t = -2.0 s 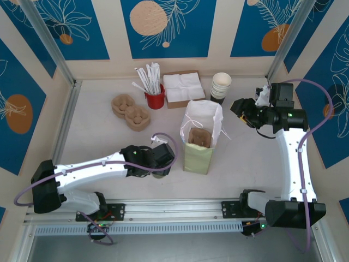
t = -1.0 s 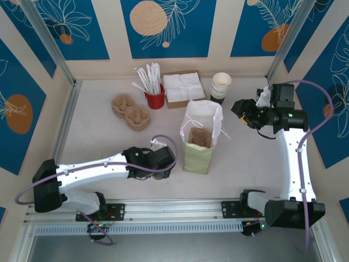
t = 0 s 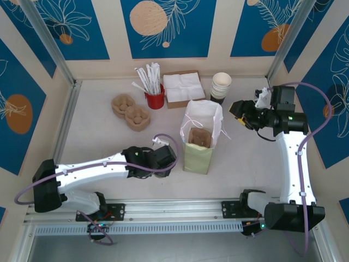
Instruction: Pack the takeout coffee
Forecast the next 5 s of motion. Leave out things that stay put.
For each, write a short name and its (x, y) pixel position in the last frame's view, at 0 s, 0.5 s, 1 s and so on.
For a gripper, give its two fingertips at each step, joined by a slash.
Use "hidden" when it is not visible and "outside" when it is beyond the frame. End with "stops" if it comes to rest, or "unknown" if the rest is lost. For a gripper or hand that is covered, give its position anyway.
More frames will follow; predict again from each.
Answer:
green coffee cup with black lid: (160, 168) (166, 140) (180, 124) (205, 124) (212, 127) (209, 121) (204, 115) (198, 109) (193, 103) (189, 103) (191, 110)
green paper bag with white handles: (201, 136) (201, 136) (201, 137) (200, 138) (200, 139) (197, 135) (193, 132) (188, 130) (187, 129) (187, 129) (190, 136)
brown pulp cup carrier: (200, 141) (200, 141) (200, 142) (200, 143) (200, 143) (196, 139) (189, 136) (185, 134) (184, 133) (184, 134) (189, 140)
robot's left gripper: (152, 160)/(166, 165) (153, 133)/(168, 139) (161, 111)/(176, 121) (192, 114)/(206, 124) (201, 119)/(215, 129) (195, 111)/(210, 119) (194, 106)/(208, 114) (185, 101)/(200, 107) (179, 96)/(194, 103) (173, 93)/(188, 99) (181, 100)/(196, 106)
robot's right gripper: (230, 110)/(236, 116) (226, 111)/(233, 116) (217, 110)/(224, 115) (219, 112)/(220, 113) (221, 115)/(221, 116) (223, 116)/(224, 118) (219, 113)/(222, 117) (212, 97)/(218, 102) (197, 94)/(204, 99) (192, 98)/(196, 99) (203, 107)/(204, 108)

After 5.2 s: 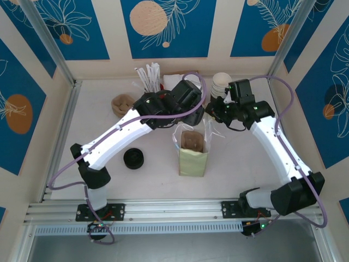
green coffee cup with black lid: (194, 115) (195, 130) (191, 133) (190, 137) (192, 136) (192, 135) (191, 135) (189, 135) (188, 136) stops
green paper bag with white handles: (193, 140) (193, 140) (190, 140) (189, 140) (190, 141) (189, 142) (186, 144) (180, 146) stops
brown pulp cup carrier: (192, 144) (193, 144) (192, 145) (191, 146) (191, 146) (190, 147) (185, 149) (179, 151) stops
robot's left gripper: (183, 106)/(197, 112) (188, 119)/(200, 126) (184, 125)/(195, 132) (183, 126)/(194, 134) (184, 125)/(195, 133) (184, 125)/(195, 133) (184, 124)/(195, 132) (183, 128)/(194, 136) (183, 128)/(194, 136) (183, 129)/(193, 138) (180, 128)/(191, 138)
robot's right gripper: (206, 111)/(209, 113) (213, 104)/(219, 107) (207, 99)/(214, 100) (197, 103)/(203, 100) (192, 106)/(198, 101) (191, 110)/(195, 105) (193, 109)/(194, 108) (196, 116)/(196, 116) stops

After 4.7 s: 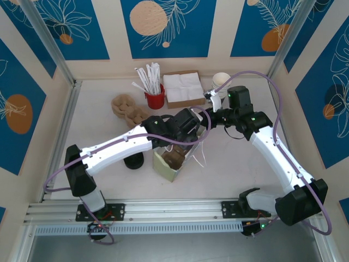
green coffee cup with black lid: (187, 138) (187, 138) (187, 138) (186, 138) (185, 138) (184, 137) (183, 137) (182, 137) stops
green paper bag with white handles: (178, 146) (178, 145) (178, 145) (179, 144) (179, 142) (179, 140) stops
brown pulp cup carrier: (177, 153) (178, 152) (178, 152) (179, 151) (178, 149) (178, 147) (176, 147) (175, 147) stops
robot's right gripper: (194, 117)/(194, 117) (194, 116)/(195, 116) (195, 116)/(195, 116) (196, 115)/(196, 115) (195, 112)/(196, 111) (195, 111)/(195, 111) (195, 111)/(195, 111) (195, 110)/(195, 110) (192, 112)/(192, 112) (192, 111)/(192, 111) (194, 105)/(196, 105)

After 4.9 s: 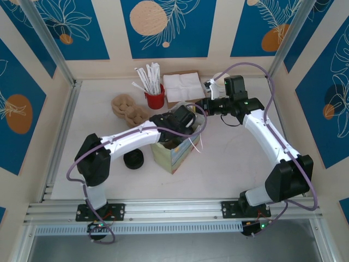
green coffee cup with black lid: (179, 136) (182, 135) (183, 134) (185, 133) (187, 133) (187, 132) (186, 131) (185, 128) (183, 125) (181, 127) (179, 128)
green paper bag with white handles: (176, 139) (180, 136) (182, 135) (184, 134) (185, 134) (184, 134) (182, 133) (181, 129) (180, 127) (180, 130) (180, 133)
brown pulp cup carrier: (174, 145) hidden hidden hidden (182, 141) (182, 141) (180, 139) (179, 135) (177, 133) (177, 137) (177, 140)
robot's left gripper: (178, 128)/(189, 135) (182, 126)/(192, 133) (184, 125)/(194, 131) (183, 123)/(196, 131) (184, 117)/(200, 127) (182, 117)/(199, 126) (181, 115)/(198, 124) (184, 112)/(202, 120) (181, 92)/(200, 98) (154, 78)/(175, 78) (146, 88)/(166, 86)
robot's right gripper: (193, 107)/(194, 107) (200, 93)/(204, 93) (208, 92)/(213, 92) (207, 95)/(212, 96) (205, 102)/(211, 104) (206, 108)/(212, 109) (210, 110)/(214, 111) (209, 110)/(214, 111) (206, 106)/(208, 106) (202, 108)/(203, 108) (194, 113)/(194, 113)

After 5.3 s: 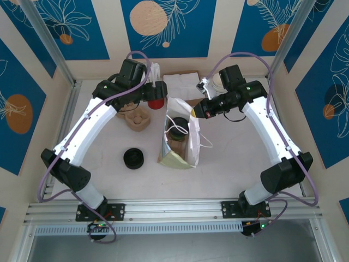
green paper bag with white handles: (179, 134) (178, 134) (176, 129) (171, 132) (168, 136) stops
brown pulp cup carrier: (177, 142) (176, 142) (176, 138) (173, 142) stops
robot's left gripper: (143, 93)/(162, 90) (142, 95)/(162, 92) (140, 100)/(160, 96) (136, 102)/(156, 97) (133, 95)/(153, 93) (121, 89)/(144, 89) (108, 90)/(129, 83) (125, 94)/(140, 89) (128, 84)/(139, 79) (131, 86)/(139, 82) (135, 82)/(137, 81)
robot's right gripper: (192, 114)/(193, 114) (191, 115)/(192, 115) (188, 109)/(188, 109) (182, 107)/(184, 108) (180, 112)/(186, 112) (181, 98)/(189, 95) (192, 90)/(201, 90) (195, 94)/(203, 95) (196, 97)/(204, 98) stops

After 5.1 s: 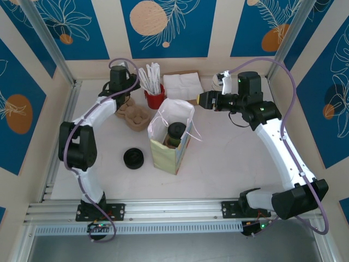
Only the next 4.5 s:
white paper-wrapped straw: (146, 90) (145, 91) (143, 90) (145, 90) (145, 88) (145, 85) (144, 81) (149, 90) (164, 123) (166, 142)
robot's left gripper: (134, 80)/(136, 79) (126, 61)/(129, 60) (121, 76)/(136, 72) (129, 87)/(142, 81) (136, 79)/(139, 77) (138, 72)/(139, 72) (132, 54)/(133, 54) (128, 60)/(130, 61) (159, 102)/(161, 103) (164, 121)/(166, 123)
robot's right gripper: (198, 98)/(205, 98) (201, 97)/(208, 97) (202, 97)/(209, 97) (204, 97)/(212, 97) (206, 98)/(213, 98) (207, 98)/(214, 99) stops

